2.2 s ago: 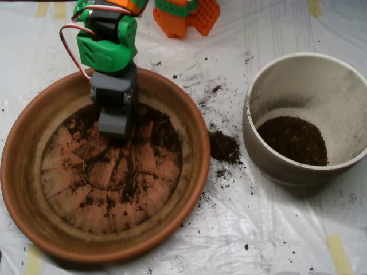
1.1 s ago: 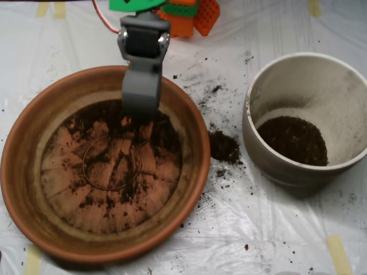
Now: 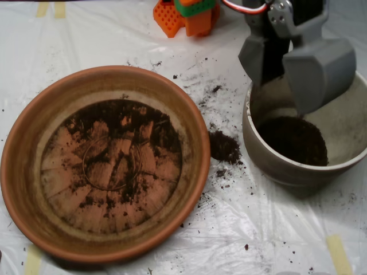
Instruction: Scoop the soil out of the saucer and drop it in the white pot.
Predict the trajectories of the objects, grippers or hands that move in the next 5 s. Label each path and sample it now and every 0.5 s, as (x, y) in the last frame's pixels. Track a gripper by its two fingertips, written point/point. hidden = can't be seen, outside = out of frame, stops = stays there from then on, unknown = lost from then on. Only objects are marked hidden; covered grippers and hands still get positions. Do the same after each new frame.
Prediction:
gripper: (289, 90)/(323, 99) (247, 91)/(272, 110) (97, 104)/(61, 124) (84, 115)/(55, 131) (86, 119)/(71, 129) (100, 120)/(93, 126) (119, 121)/(119, 121) (133, 131)/(133, 131) (188, 112)/(188, 112) (262, 75)/(262, 75) (309, 99)/(350, 112)

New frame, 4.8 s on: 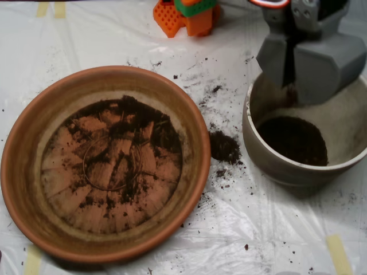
gripper: (312, 92)/(328, 95) (305, 94)/(342, 106) (261, 55)/(286, 56) (153, 91)/(146, 105) (151, 133)/(160, 161) (152, 145)/(173, 177) (157, 132)/(178, 160) (149, 128)/(164, 155) (144, 128)/(157, 146) (140, 122)/(148, 131) (140, 116)/(140, 116)

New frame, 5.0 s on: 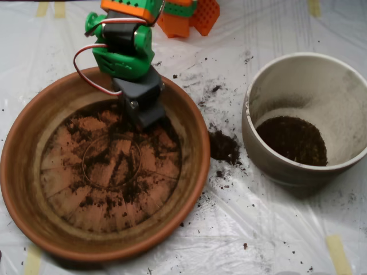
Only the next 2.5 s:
gripper: (140, 116)/(140, 116) (144, 116)/(144, 116) (201, 96)/(201, 96) (292, 91)/(292, 91) (283, 90)/(335, 103) (281, 17)/outside

